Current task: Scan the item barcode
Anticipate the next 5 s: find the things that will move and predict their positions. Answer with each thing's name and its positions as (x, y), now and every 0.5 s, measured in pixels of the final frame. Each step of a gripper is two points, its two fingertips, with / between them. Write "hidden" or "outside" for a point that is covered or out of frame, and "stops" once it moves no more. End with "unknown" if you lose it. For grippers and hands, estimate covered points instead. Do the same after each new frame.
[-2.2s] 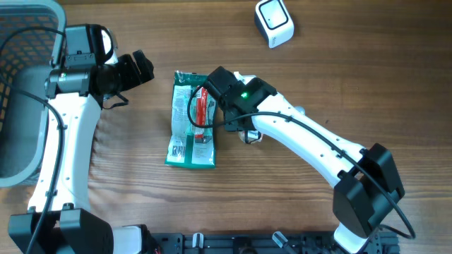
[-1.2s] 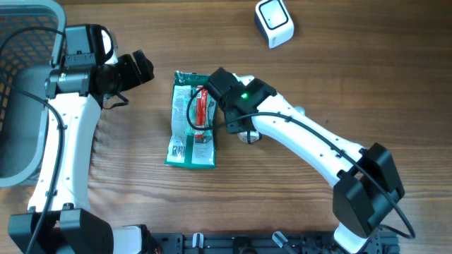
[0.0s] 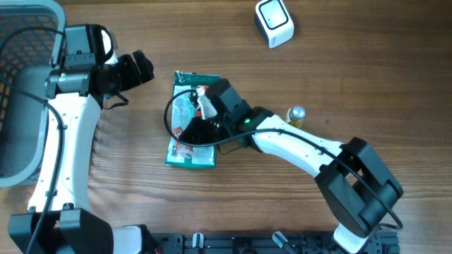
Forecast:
robot's right gripper: (181, 139)/(182, 139) (180, 140)/(181, 140) (180, 145)/(187, 144) (196, 141)/(214, 138) (279, 107)/(313, 116) (281, 101)/(319, 110) (280, 100)/(319, 107) (277, 106)/(314, 111) (275, 115)/(311, 118) (278, 114)/(314, 117) (276, 115)/(310, 117)

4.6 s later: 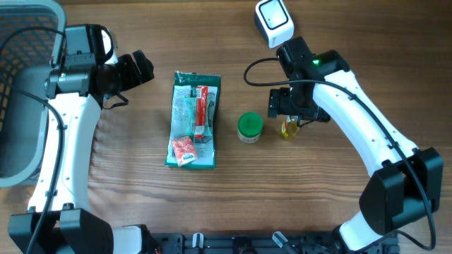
robot's right gripper: (276, 114)/(312, 117) (277, 115)/(309, 117) (279, 116)/(308, 118) (279, 118)/(306, 120) (281, 118)/(303, 120) (281, 119)/(304, 120) (282, 120)/(304, 122) stops

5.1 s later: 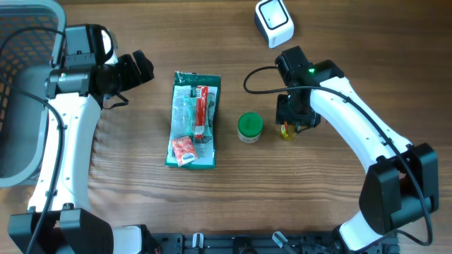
yellow bottle with silver cap: (292, 123) (293, 104) (259, 120) (289, 107) (316, 96) hidden (291, 8) (282, 6) (328, 5) hidden (350, 110)
robot's right gripper: (283, 120)/(301, 122) (290, 102)/(303, 104) (270, 117)/(273, 115) (284, 112)/(294, 112) (324, 76)/(340, 77) (296, 21)/(312, 17) (278, 9)/(289, 2) (271, 11)/(281, 5) outside (359, 76)/(376, 81) (348, 110)/(362, 115)

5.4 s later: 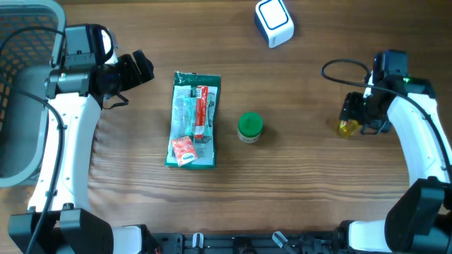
small jar with green lid: (249, 128) (249, 128) (249, 128) (247, 127) (246, 126) (245, 123) (245, 120) (244, 120) (246, 121) (252, 122) (256, 121)
robot's right gripper: (344, 115)/(369, 122) (343, 63)/(382, 73) (227, 106)/(262, 105) (230, 130)/(262, 129) (237, 127)/(258, 124) (235, 129)/(264, 124) (230, 124)/(262, 117) (233, 121)/(260, 116) (235, 124)/(260, 120) (239, 122)/(262, 120) (245, 127)/(268, 126)

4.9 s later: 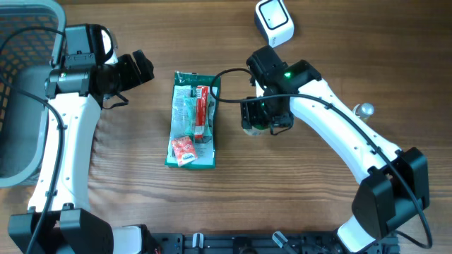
small jar with green lid: (256, 121) (257, 125) (260, 131) (262, 137) (264, 96) (267, 48) (269, 9) (269, 6) (268, 8) (283, 44) (299, 94)
robot's right gripper: (244, 125)/(268, 124) (245, 129)/(268, 128) (248, 134)/(271, 132) (249, 140)/(273, 139) (245, 128)/(268, 127) (265, 44)/(289, 44) (258, 6)/(281, 7) (262, 2)/outside (260, 4)/outside (280, 5)/(307, 1) (284, 106)/(308, 107)

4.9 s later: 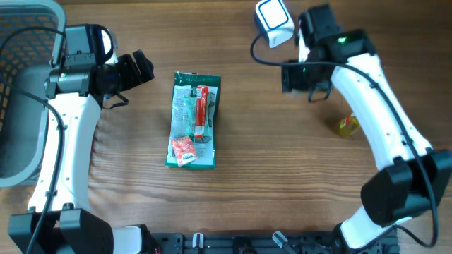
small jar with green lid: (299, 83) (296, 123) (296, 123) (295, 127) (295, 127) (295, 127) (295, 127) (295, 127) (297, 127) (301, 127) (305, 126)
robot's right gripper: (285, 86)/(309, 86) (284, 125)/(307, 126) (284, 125)/(307, 126) (281, 123)/(309, 125) (280, 95)/(314, 99) (285, 115)/(311, 131) (289, 107)/(310, 121) (258, 95)/(258, 96) (277, 127)/(277, 127) (293, 133)/(293, 133) (287, 111)/(288, 111)

